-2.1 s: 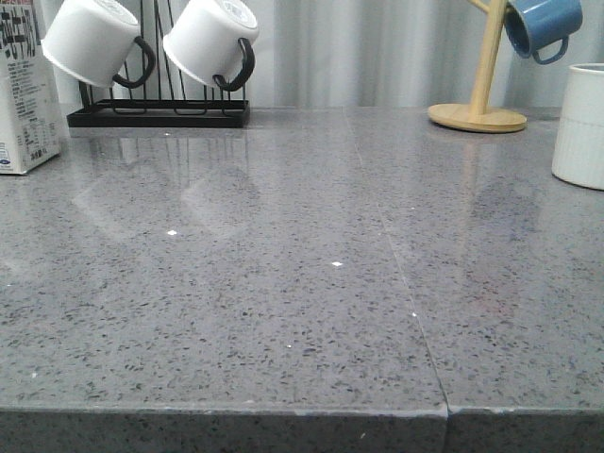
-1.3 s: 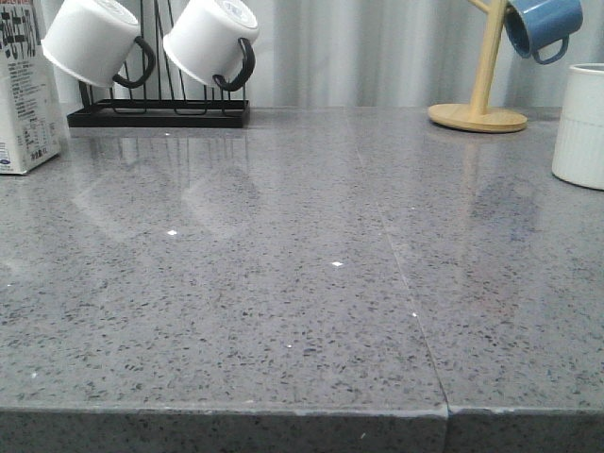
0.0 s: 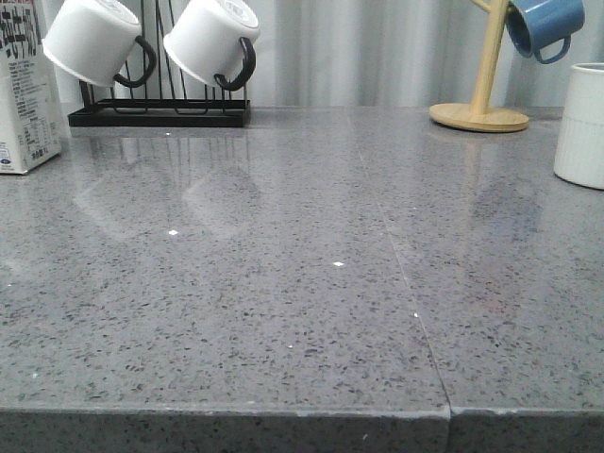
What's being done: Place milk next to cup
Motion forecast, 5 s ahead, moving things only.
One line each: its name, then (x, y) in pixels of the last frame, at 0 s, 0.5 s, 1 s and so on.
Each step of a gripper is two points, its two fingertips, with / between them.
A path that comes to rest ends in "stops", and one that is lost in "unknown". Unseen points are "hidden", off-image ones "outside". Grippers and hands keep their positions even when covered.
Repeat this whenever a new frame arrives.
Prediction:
white HOME mug: (600, 126) (600, 126) (600, 126) (549, 106) (463, 72) (408, 81) (373, 117) (366, 125) stops
robot's right gripper: outside outside outside outside (580, 47)/(584, 47) (404, 99)/(407, 99) (395, 123)/(416, 122) (436, 104)/(459, 103) outside outside outside

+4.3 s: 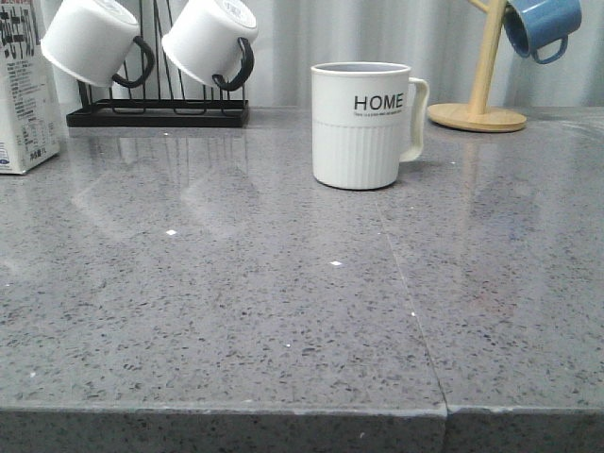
blue and white milk carton: (9, 81) (9, 81) (9, 81) (9, 81) (9, 81) (70, 53) (237, 76) (254, 85) stops
robot's left gripper: outside outside outside outside outside/(14, 57) (16, 26)/(71, 19) (209, 34)/(262, 23) (222, 67)/(294, 53) (163, 35)/(204, 23) outside outside

